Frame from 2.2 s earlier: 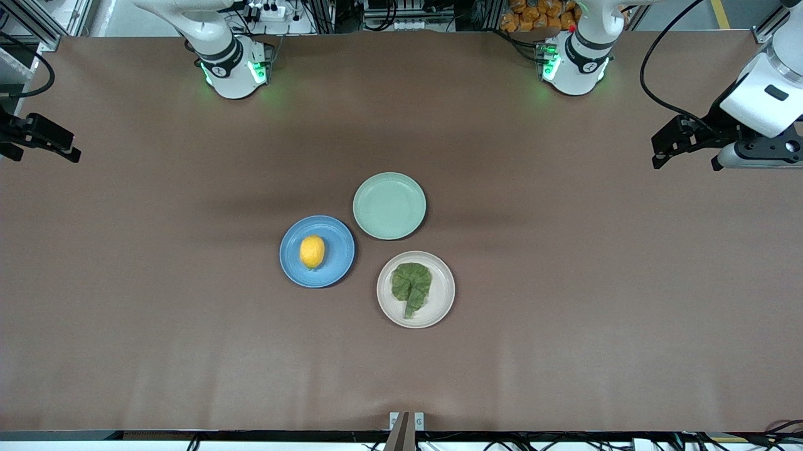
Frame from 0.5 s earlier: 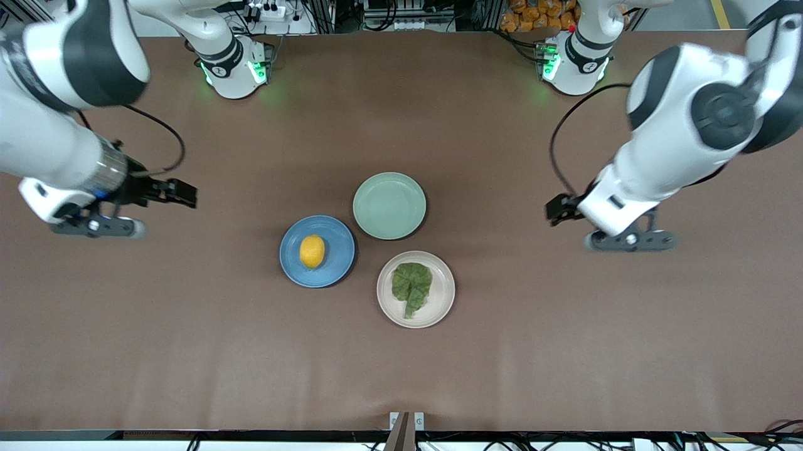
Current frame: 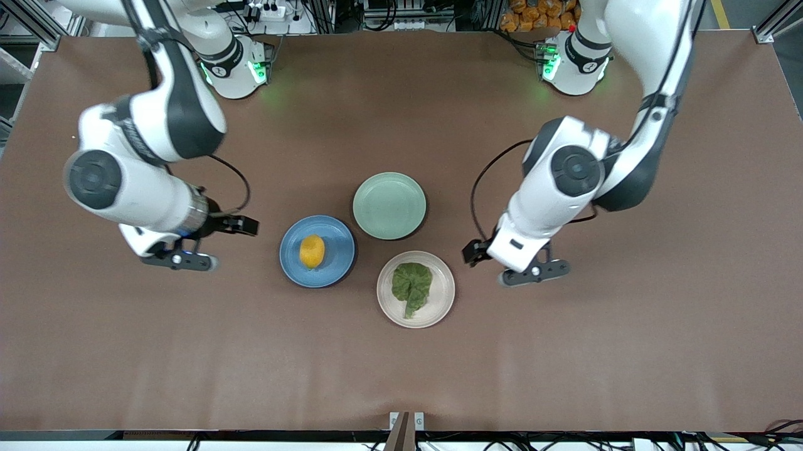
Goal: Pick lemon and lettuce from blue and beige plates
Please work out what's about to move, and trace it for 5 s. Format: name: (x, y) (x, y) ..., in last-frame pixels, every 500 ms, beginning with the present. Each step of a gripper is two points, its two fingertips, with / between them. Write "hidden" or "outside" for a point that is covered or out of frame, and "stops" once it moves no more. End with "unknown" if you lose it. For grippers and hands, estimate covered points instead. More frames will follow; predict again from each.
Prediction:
yellow lemon: (312, 252) (312, 252) (312, 252) (312, 252) (312, 252) (312, 252) (311, 252) (296, 252) (246, 245) (206, 243) (167, 241)
green lettuce leaf: (412, 287) (412, 287) (412, 287) (412, 287) (412, 287) (412, 287) (411, 287) (410, 290) (410, 288) (420, 287) (431, 286)
robot's left gripper: (474, 262)/(512, 256) (440, 293)/(474, 287) (424, 301)/(457, 297) (406, 294)/(439, 291) (395, 286)/(428, 285) (399, 287)/(432, 286) (401, 288)/(431, 287) (412, 291)/(418, 290) (411, 287)/(412, 287) (416, 282)/(417, 282) (431, 281)/(432, 281)
robot's right gripper: (211, 226)/(251, 231) (255, 241)/(292, 246) (270, 252)/(305, 256) (284, 254)/(317, 258) (294, 254)/(326, 257) (297, 254)/(328, 258) (303, 256)/(324, 259) (289, 256)/(310, 259) (232, 248)/(256, 249) (168, 245)/(193, 243) (148, 247)/(172, 243)

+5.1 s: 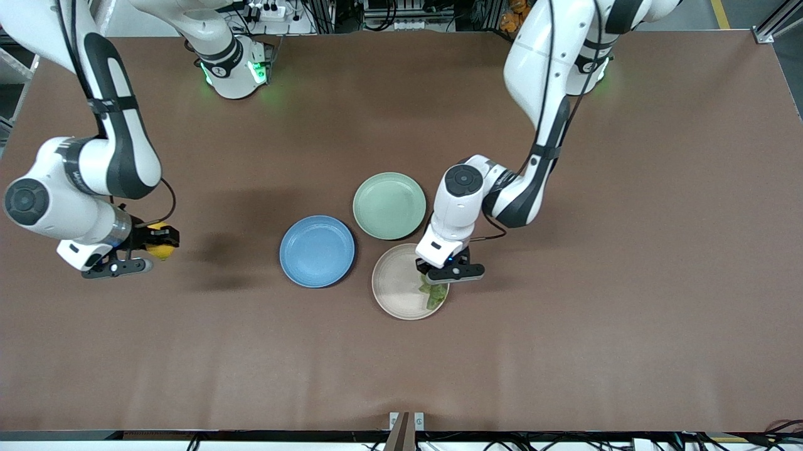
yellow lemon: (159, 241) (176, 246) (183, 253) stops
green lettuce leaf: (433, 286) (461, 284) (507, 287) (543, 283) (570, 275) (575, 270) (571, 271) (577, 267) stops
robot's left gripper: (436, 281)/(437, 281) (459, 275)/(461, 275) (507, 280)/(508, 279) (549, 285)/(550, 285) (578, 273)/(579, 273) (583, 269)/(585, 269) (568, 268)/(597, 269) (571, 269)/(608, 267) (587, 252)/(625, 247) (622, 219)/(660, 211) (617, 198)/(655, 192)
robot's right gripper: (152, 248)/(176, 244) (167, 253)/(190, 249) (173, 259)/(195, 256) (171, 260)/(204, 257) (163, 257)/(197, 253) (147, 243)/(183, 240) (136, 217)/(173, 217) (94, 194)/(138, 192) (45, 176)/(96, 174) (14, 153)/(69, 151) (5, 134)/(62, 131)

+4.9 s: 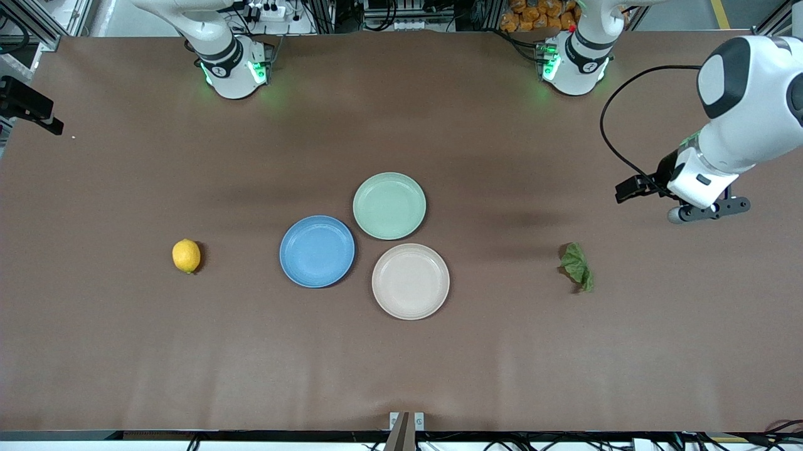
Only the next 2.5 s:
robot's left gripper: (618, 201)/(657, 194) (630, 200)/(671, 193) (643, 188)/(690, 183) (640, 166)/(692, 167) (648, 159)/(703, 161) (649, 159)/(704, 161)
robot's right gripper: (4, 133)/(61, 131) (12, 142)/(68, 140) stops

